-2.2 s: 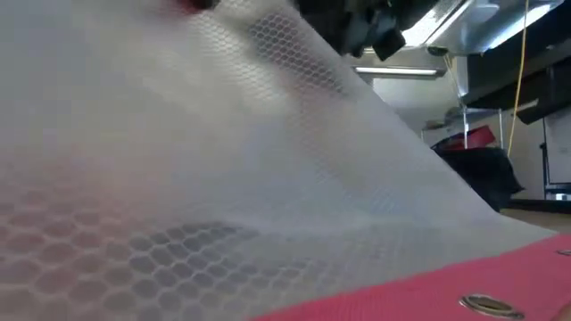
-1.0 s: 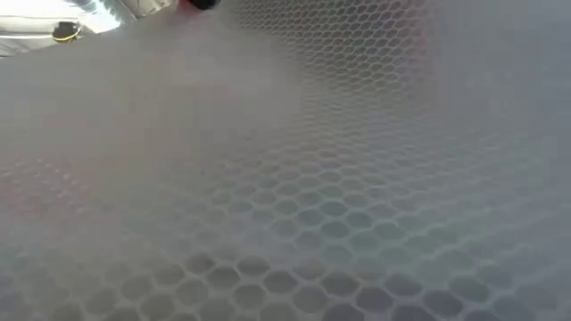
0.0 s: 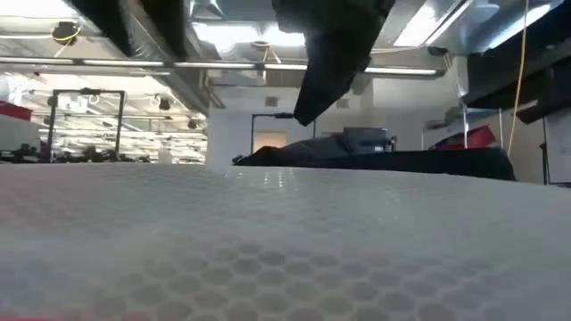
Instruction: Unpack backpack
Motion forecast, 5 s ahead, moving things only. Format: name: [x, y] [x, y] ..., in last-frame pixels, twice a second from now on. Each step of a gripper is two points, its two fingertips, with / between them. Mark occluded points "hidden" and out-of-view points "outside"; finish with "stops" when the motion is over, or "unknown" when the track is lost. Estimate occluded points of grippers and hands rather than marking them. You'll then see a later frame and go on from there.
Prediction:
translucent mesh pouch with pink trim: [281, 239] [281, 239] [281, 238] [281, 238] [280, 239] [279, 239] [273, 235] [248, 213] [199, 175] [170, 160] [174, 165]
left gripper: [130, 59]/[182, 61] [97, 118]/[122, 95] [69, 170]/[87, 142] [56, 193]/[78, 179] [65, 189]/[74, 178] [94, 183]/[99, 177] [102, 165]/[106, 160] [108, 97]/[113, 91] [122, 19]/[128, 12] outside outside
right gripper: [297, 119]/[305, 126] [295, 98]/[303, 103] [295, 93]/[303, 98] [298, 105]/[306, 111] [299, 104]/[308, 111] [298, 102]/[307, 109] [296, 100]/[304, 107] [282, 73]/[291, 80] [265, 35]/[274, 41] outside outside

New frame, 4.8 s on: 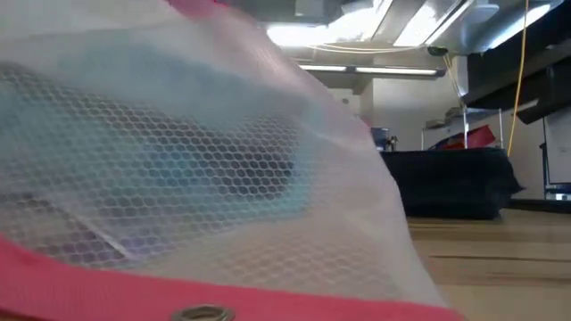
translucent mesh pouch with pink trim: [170, 165] [174, 167] [181, 175] [183, 177] [183, 177] [183, 177] [183, 178] [184, 178] stops

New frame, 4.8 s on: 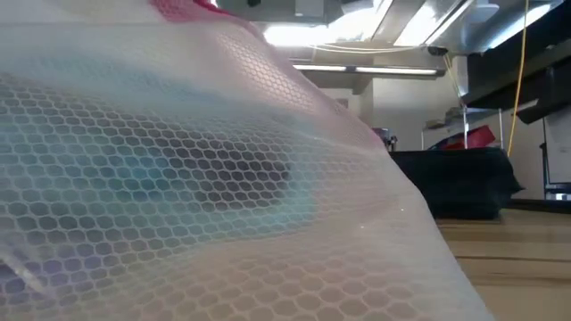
translucent mesh pouch with pink trim: [187, 178] [187, 180] [201, 168] [170, 111] [187, 100] [201, 103] [211, 102] [220, 101] [230, 100] [256, 96] [297, 88]
right gripper: outside outside outside outside outside [443, 13]/[451, 16] [460, 16]/[468, 15] [478, 18]/[485, 14] [496, 21]/[502, 13] outside outside

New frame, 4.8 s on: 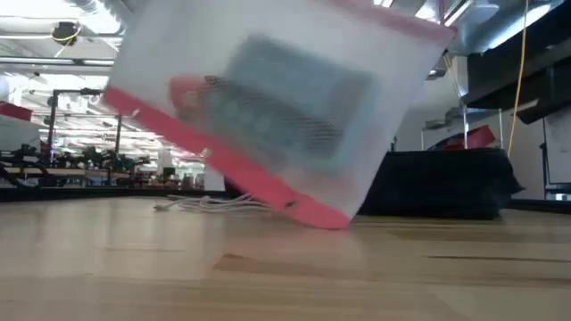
translucent mesh pouch with pink trim: [272, 94] [334, 80] [385, 75] [393, 104] [400, 133] [389, 147] [376, 156] [376, 165] [386, 174] [403, 174] [430, 175]
black backpack: [370, 180] [370, 180] [369, 181] [363, 184] [356, 187] [345, 188] [335, 188] [327, 187] [320, 187] [333, 188] [357, 190]
white charging cable: [217, 204] [217, 204] [217, 204] [217, 204] [217, 204] [201, 205] [183, 206] [145, 209] [93, 212] [79, 213] [73, 213]
left gripper: outside outside [281, 12]/[288, 8] [294, 51]/[298, 46] [306, 90]/[309, 84] [300, 110]/[303, 104] [292, 121]/[296, 116] [280, 140]/[286, 135] [267, 162]/[275, 158] [280, 148]/[286, 143] [282, 120]/[289, 113]
right gripper: outside outside outside outside [482, 50]/[489, 54] [507, 67]/[514, 72] [528, 76]/[535, 82] [520, 80]/[529, 86] [497, 105]/[521, 114] [448, 99]/[479, 107] [359, 65]/[368, 62]

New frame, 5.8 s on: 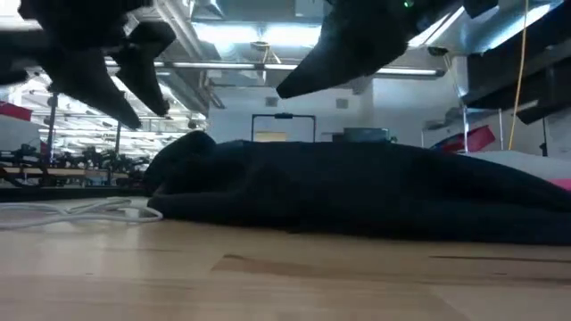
translucent mesh pouch with pink trim: [442, 181] [442, 181] [442, 181] [442, 181] [442, 181] [442, 178] [428, 178] [428, 178] hidden [467, 181] [454, 180]
black backpack: [357, 190] [357, 190] [357, 190] [357, 190] [344, 181] [326, 167] [312, 172] [318, 171] [319, 165] [315, 169] [296, 169]
white charging cable: [73, 213] [73, 213] [73, 213] [73, 213] [73, 213] [76, 213] [73, 213] [73, 213] [73, 213] [70, 213] [62, 212]
left gripper: [138, 128]/[165, 115] [170, 140]/[188, 120] [170, 162]/[186, 144] [183, 159]/[195, 143] [177, 95]/[186, 88] [178, 37]/[187, 30] [177, 71]/[186, 64] [190, 86]/[201, 78] [217, 85]/[231, 77] [210, 99]/[227, 91] [167, 83]/[189, 77]
right gripper: [277, 91]/[283, 98] [279, 92]/[284, 100] [279, 94]/[285, 101] [281, 115]/[287, 121] [280, 126]/[286, 131] [290, 167]/[297, 171] [272, 119]/[279, 126] [413, 99]/[426, 106] [516, 134]/[545, 140] [529, 166]/[563, 167] [518, 170]/[546, 171]

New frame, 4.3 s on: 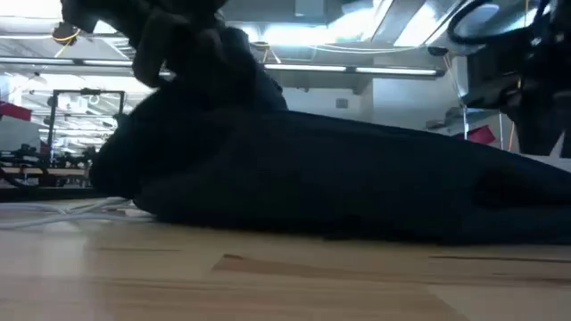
translucent mesh pouch with pink trim: [473, 182] [459, 181] [445, 179] [435, 178] [424, 177] [408, 175] [394, 173] [366, 183] [344, 185] stops
black backpack: [323, 169] [303, 169] [284, 169] [268, 168] [263, 168] [254, 168] [248, 168] [234, 170] [227, 171] [234, 173] [237, 174]
white charging cable: [73, 213] [65, 212] [57, 211] [49, 210] [45, 209] [39, 208] [34, 207] [29, 205] [27, 203] [34, 206] [34, 206]
left gripper: [227, 105]/[243, 96] [185, 89]/[204, 83] [142, 74]/[166, 69] [132, 45]/[172, 52] [300, 78]/[319, 75] [390, 124]/[400, 115] [395, 158]/[405, 150] [337, 178]/[352, 171] [317, 183]/[337, 177] [317, 185]/[346, 178] [317, 185]/[346, 178]
right gripper: [534, 165]/[569, 166] [522, 168]/[553, 170] [511, 172]/[536, 173] [503, 174]/[524, 176] [499, 174]/[513, 176] [488, 173]/[498, 176] [479, 171]/[488, 174] [467, 172]/[476, 176] [516, 161]/[529, 167] [489, 116]/[527, 123] [424, 163]/[493, 177]

